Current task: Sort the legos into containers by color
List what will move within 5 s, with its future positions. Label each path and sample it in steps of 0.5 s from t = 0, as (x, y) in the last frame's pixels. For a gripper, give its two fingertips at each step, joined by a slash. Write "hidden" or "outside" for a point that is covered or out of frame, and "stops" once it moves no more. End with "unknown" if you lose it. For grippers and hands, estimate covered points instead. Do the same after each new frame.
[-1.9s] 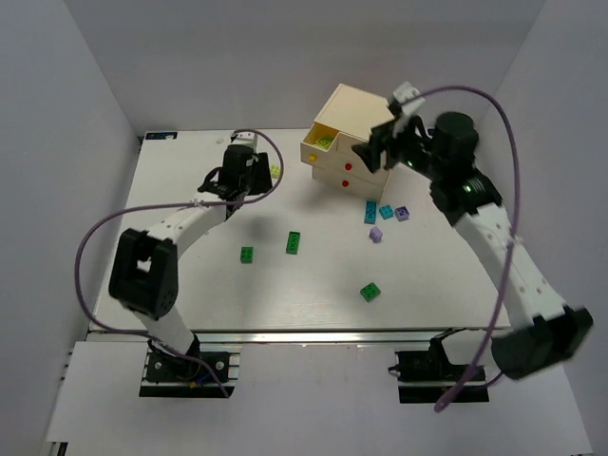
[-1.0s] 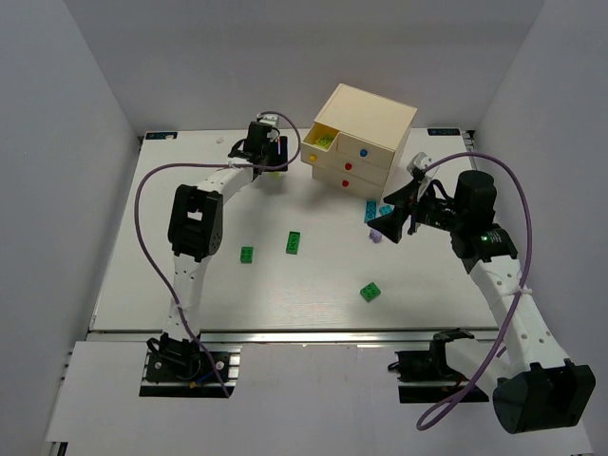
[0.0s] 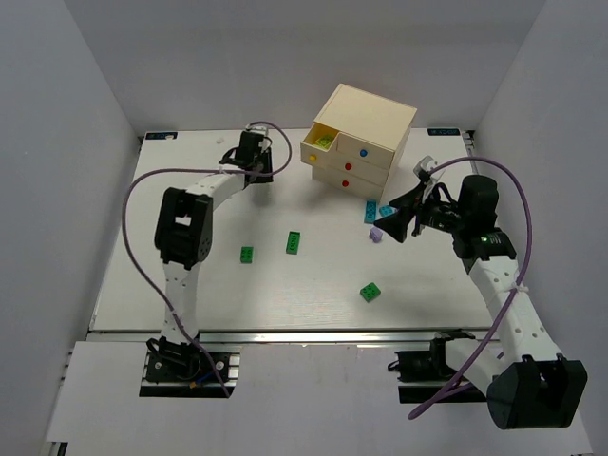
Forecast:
small drawer with yellow knob: (319, 146) (319, 146) (319, 146) (319, 146) (319, 146) (319, 146) (319, 146) (319, 146) (320, 144) (323, 139) (327, 135)
robot's left gripper: (259, 175)/(268, 175) (277, 111)/(286, 112) (310, 129)/(318, 131) (323, 128)/(331, 129) (316, 121)/(333, 124) (291, 146)/(291, 146) (291, 183)/(298, 181) (303, 171)/(309, 168) (309, 158)/(317, 155) (315, 149)/(323, 145) (321, 140)/(329, 136)
robot's right gripper: (375, 220)/(389, 203) (387, 214)/(387, 214) (395, 210)/(395, 210) (397, 210)/(397, 210) (394, 214)/(398, 210) (389, 220)/(397, 206) (358, 148)/(375, 126) (347, 143)/(363, 125) (353, 139)/(359, 131) stops

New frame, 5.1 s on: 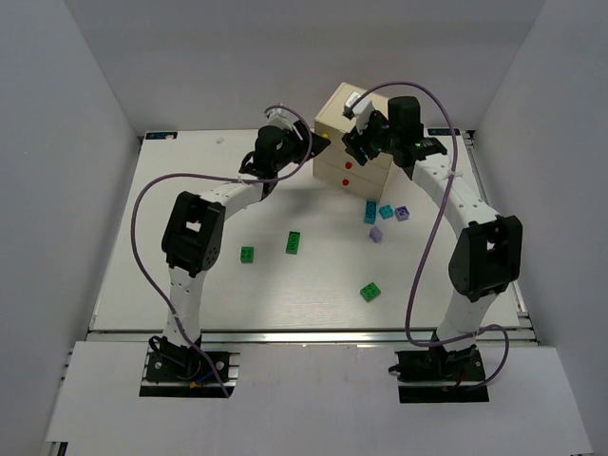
wide drawer with blue knob: (365, 151) (365, 151) (365, 150) (367, 149) (368, 148) (367, 149) (364, 155) (362, 160) (360, 163) (357, 167) (356, 169)
robot's left gripper: (318, 145)/(328, 141) (325, 151)/(335, 148) (353, 157)/(365, 155) (357, 150)/(367, 148) (362, 152)/(371, 149) (368, 151)/(372, 150) (359, 160)/(364, 159) (358, 164)/(362, 164) (354, 169)/(358, 168) (345, 179)/(349, 178) (342, 182)/(353, 180)
robot's right gripper: (347, 150)/(360, 133) (362, 142)/(379, 128) (391, 132)/(404, 128) (390, 135)/(395, 133) (392, 135)/(393, 135) (392, 136)/(393, 135) (396, 132)/(396, 131) (398, 125)/(398, 124) (404, 116)/(404, 116) (405, 115)/(406, 115) (390, 120)/(408, 114)

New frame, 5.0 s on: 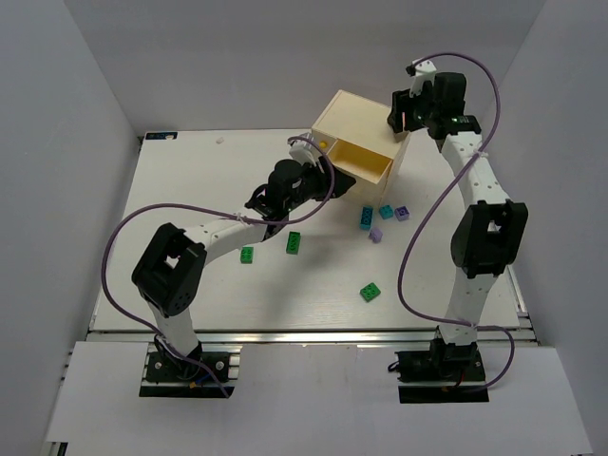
square green lego brick: (371, 292) (371, 292) (371, 292) (371, 292) (370, 292) (369, 291) (355, 247) (346, 176) (355, 148) (363, 149) (370, 156)
robot's left gripper: (342, 180)/(354, 179) (344, 177)/(354, 177) (306, 173)/(307, 173) (233, 242)/(261, 246) (223, 239)/(251, 243) stops
robot's right gripper: (389, 121)/(408, 114) (385, 126)/(400, 118) (373, 233)/(375, 208) (380, 301)/(371, 270) (377, 306)/(364, 280) (371, 300)/(360, 280) (361, 279)/(357, 269) (337, 176)/(341, 164) (352, 151)/(360, 141) (359, 150)/(367, 142) (357, 154)/(371, 140)

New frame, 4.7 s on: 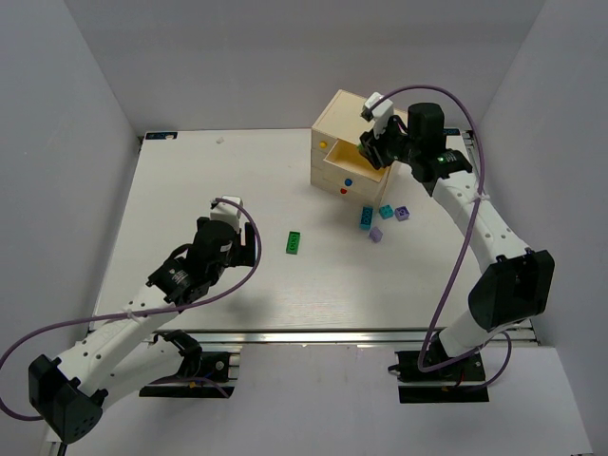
square green lego brick: (365, 148) (373, 161) (378, 168) stops
small green lego brick: hidden hidden (247, 255) (247, 255) (247, 255) (263, 227) (304, 176) (345, 138) (358, 162) (364, 174) (364, 174)
robot's left gripper: (224, 239)/(252, 244) (225, 241)/(252, 245) (225, 251)/(248, 251) (236, 249)/(257, 251) (239, 253)/(254, 254) (247, 244)/(257, 244) (312, 149)/(319, 151) (341, 136)/(348, 136) (344, 138)/(356, 139) (271, 169)/(279, 170) (193, 218)/(219, 215)
robot's right gripper: (360, 151)/(369, 141) (360, 154)/(366, 147) (351, 235)/(354, 216) (353, 242)/(357, 223) (358, 237)/(362, 218) (366, 229)/(370, 214) (390, 202)/(390, 202) (397, 201)/(397, 201) (392, 207)/(399, 200) (352, 256)/(351, 231) (317, 257)/(300, 235)

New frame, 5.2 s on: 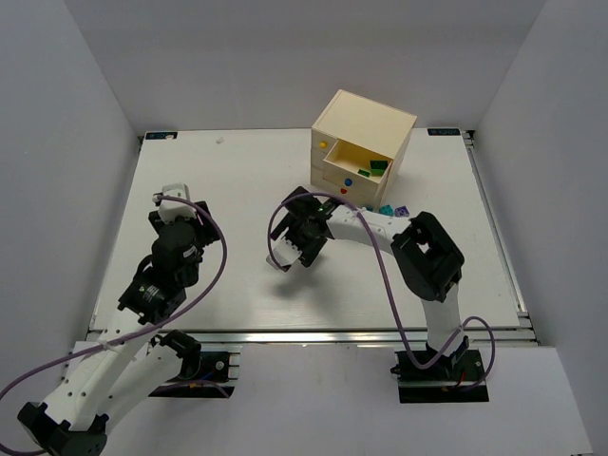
robot's left gripper: (181, 217)/(207, 212) (177, 217)/(204, 212) (174, 219)/(201, 212) (171, 217)/(199, 211) (170, 217)/(198, 211) (165, 219)/(192, 211) (227, 209)/(250, 214) (295, 199)/(310, 207) (330, 190)/(335, 191) (343, 187)/(350, 188) (346, 188)/(355, 188)
robot's right gripper: (307, 244)/(287, 227) (308, 247)/(286, 239) (307, 248)/(286, 242) (304, 248)/(291, 244) (295, 251)/(286, 248) (284, 202)/(282, 190) (356, 136)/(363, 126) (365, 150)/(371, 142) (360, 156)/(369, 144) (392, 111)/(408, 106) (397, 102)/(415, 100)

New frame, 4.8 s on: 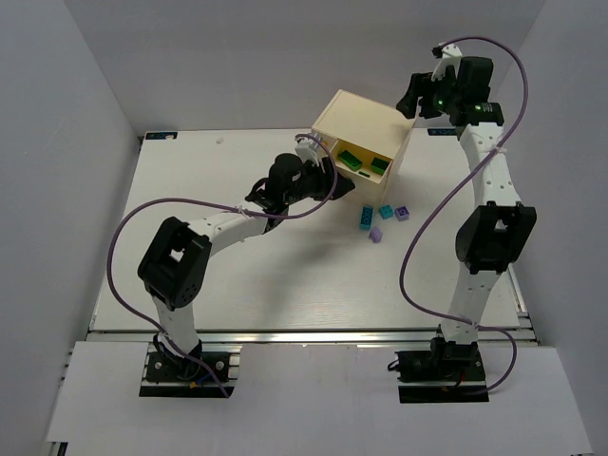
wide drawer with blue knob: (356, 169) (356, 169) (359, 167) (363, 160) (365, 155) stops
long green lego brick: (350, 160) (350, 160) (353, 157) (359, 149) hidden hidden hidden hidden hidden hidden hidden
robot's left gripper: (343, 184)/(354, 185) (348, 187)/(356, 188) (351, 184)/(360, 184) (360, 177)/(368, 177) (365, 165)/(374, 165) (362, 165)/(373, 165) (338, 174)/(346, 176) (331, 174)/(346, 173) (337, 170)/(351, 170) (342, 170)/(352, 170) (347, 170)/(351, 170)
robot's right gripper: (396, 106)/(417, 102) (401, 101)/(416, 100) (401, 110)/(408, 110) (407, 110)/(412, 110) (406, 113)/(410, 112) (398, 121)/(412, 121) (421, 123)/(434, 127) (439, 144)/(455, 140) (438, 164)/(441, 162) (444, 165)/(446, 163) (442, 168)/(448, 164)

